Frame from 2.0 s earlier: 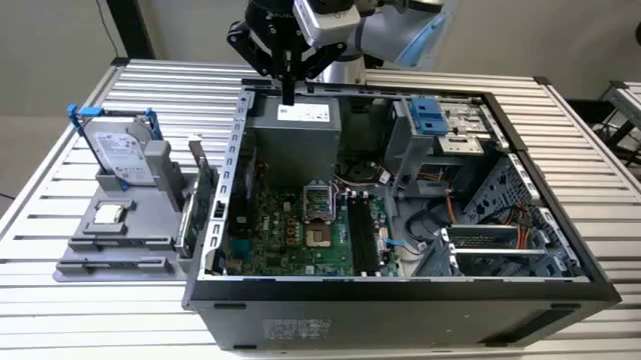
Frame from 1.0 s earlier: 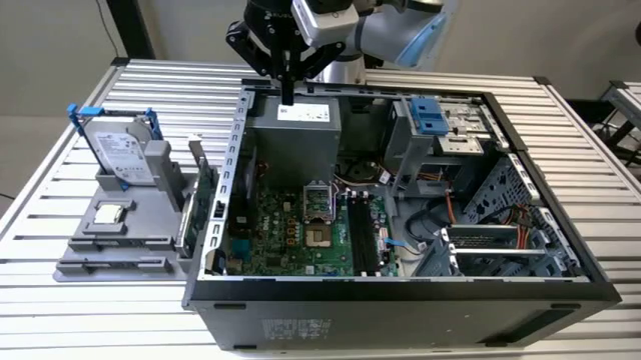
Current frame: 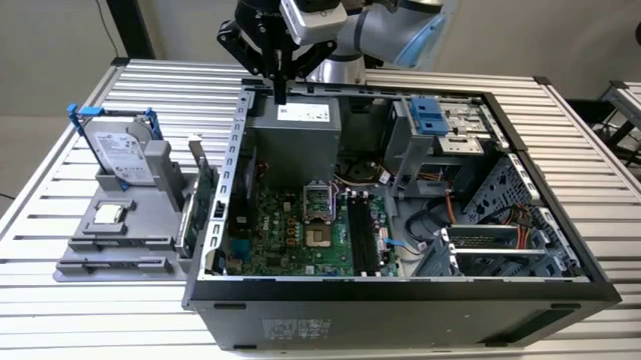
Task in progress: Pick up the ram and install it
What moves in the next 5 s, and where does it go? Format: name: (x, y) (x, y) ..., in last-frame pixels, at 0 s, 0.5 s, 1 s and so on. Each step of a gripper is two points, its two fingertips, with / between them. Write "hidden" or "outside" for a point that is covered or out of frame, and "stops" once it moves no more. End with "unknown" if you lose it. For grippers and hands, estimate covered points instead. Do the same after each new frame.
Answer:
gripper: (282, 102)/(282, 102) (278, 101)/(278, 101) (274, 101)/(274, 101) (266, 100)/(266, 100) (257, 100)/(257, 100) (247, 100)/(247, 100) (239, 100)/(239, 100) (231, 100)/(231, 100) (223, 99)/(223, 99) (215, 99)/(215, 99) (207, 99)/(207, 99)

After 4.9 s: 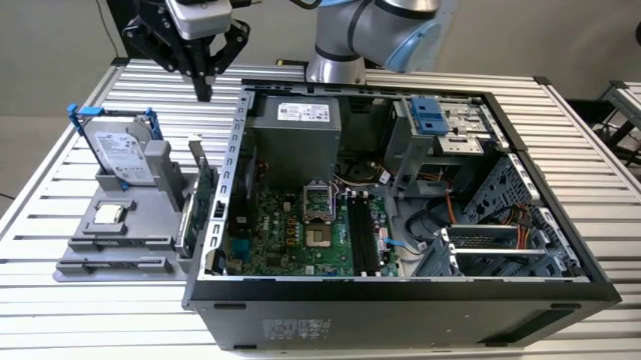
gripper: (208, 99)/(208, 99) (201, 99)/(201, 99) (193, 99)/(193, 99) (186, 98)/(186, 98) (179, 98)/(179, 98) (174, 98)/(174, 98) (169, 97)/(169, 97) (163, 97)/(163, 97) (158, 97)/(158, 97) (152, 97)/(152, 97) (146, 96)/(146, 96)

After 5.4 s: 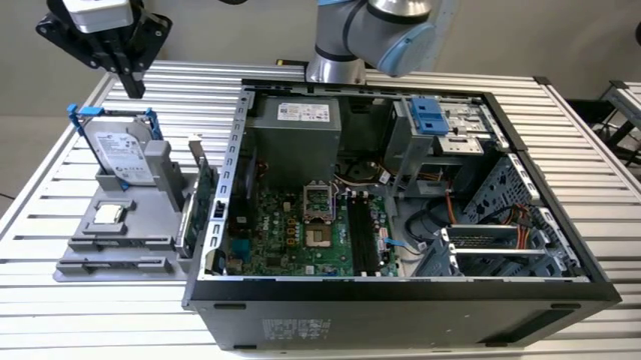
gripper: (141, 96)/(141, 96) (133, 96)/(133, 96) (124, 96)/(124, 96) (116, 95)/(116, 95) (108, 95)/(108, 95) (100, 94)/(100, 94) (92, 94)/(92, 94) (85, 93)/(85, 93) (79, 93)/(79, 93) stops

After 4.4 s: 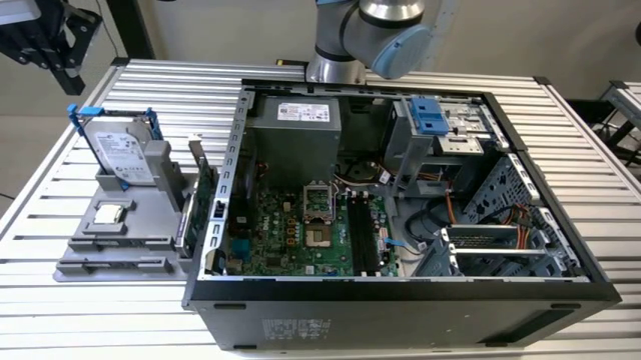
gripper: (78, 93)/(78, 93) (77, 93)/(77, 93) (76, 93)/(76, 93) (75, 94)/(75, 94) (75, 96)/(75, 96) (73, 99)/(73, 99) (71, 103)/(71, 103) (68, 107)/(68, 107) (65, 112)/(65, 112) (61, 118)/(61, 118) (57, 125)/(57, 125)

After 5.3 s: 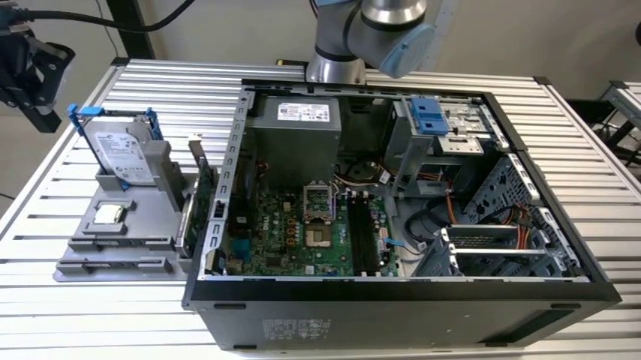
gripper: (54, 129)/(54, 129) (49, 137)/(49, 137) (43, 145)/(43, 145) (38, 153)/(38, 153) (33, 160)/(33, 160) stops

